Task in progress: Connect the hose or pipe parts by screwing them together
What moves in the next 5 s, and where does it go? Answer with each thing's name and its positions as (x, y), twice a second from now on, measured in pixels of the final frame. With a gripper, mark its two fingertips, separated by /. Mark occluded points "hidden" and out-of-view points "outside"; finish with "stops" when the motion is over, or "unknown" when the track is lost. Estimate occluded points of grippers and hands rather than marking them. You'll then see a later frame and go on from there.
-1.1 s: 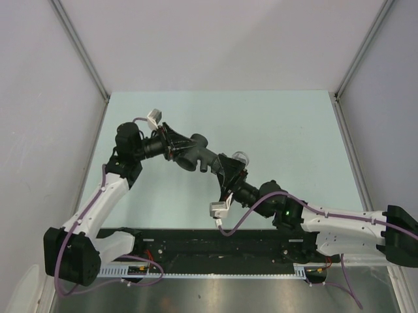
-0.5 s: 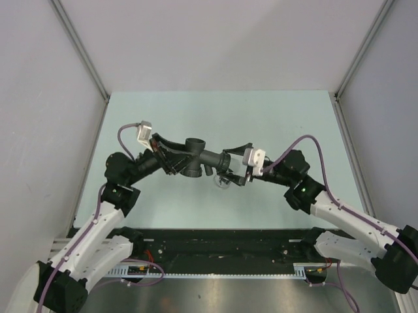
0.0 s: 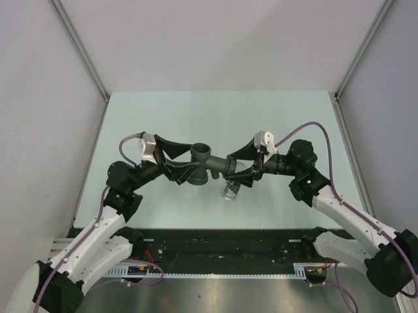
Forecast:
dark grey tee pipe fitting: (210, 164) (201, 161) (198, 157) (197, 155) (199, 154) (209, 147) (208, 147) (199, 155) (196, 157) (194, 158) (198, 155)
clear plastic elbow pipe: (234, 181) (229, 172) (231, 162) (230, 162) (230, 162) (238, 157) (238, 158) (231, 160) (228, 159) (226, 163) (226, 162)
robot's left gripper: (193, 146)/(201, 161) (172, 121)/(182, 127) (180, 138)/(186, 134) (195, 151)/(198, 143) (196, 148)/(198, 143) (191, 140)/(192, 141) (185, 133)/(190, 140) (183, 136)/(190, 137) (195, 152)/(196, 150) (192, 153)/(195, 150) (193, 147)/(198, 147)
robot's right gripper: (225, 175)/(227, 157) (219, 173)/(223, 154) (218, 166)/(217, 155) (213, 168)/(210, 159) (213, 168)/(215, 155) (224, 163)/(230, 148) (223, 165)/(229, 150) (219, 171)/(223, 153) (215, 169)/(219, 152) (214, 173)/(217, 154) (216, 174)/(221, 157)

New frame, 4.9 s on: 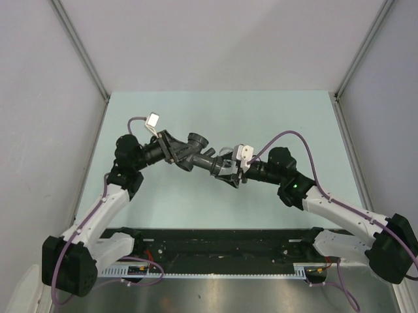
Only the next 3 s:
dark grey tee pipe fitting: (198, 155) (202, 157) (207, 159) stops
clear plastic elbow pipe: (226, 163) (225, 156) (222, 146) (219, 142) stops
robot's left gripper: (193, 147)/(197, 147) (196, 151)/(202, 149) (196, 156)/(202, 154) (189, 158)/(201, 151) (176, 134)/(190, 136) (168, 148)/(183, 156) (167, 148)/(183, 156)
robot's right gripper: (216, 174)/(221, 157) (225, 169)/(239, 149) (229, 162)/(247, 147) (234, 160)/(255, 149) (244, 148)/(267, 146) (250, 153)/(273, 153) (250, 153)/(273, 153)

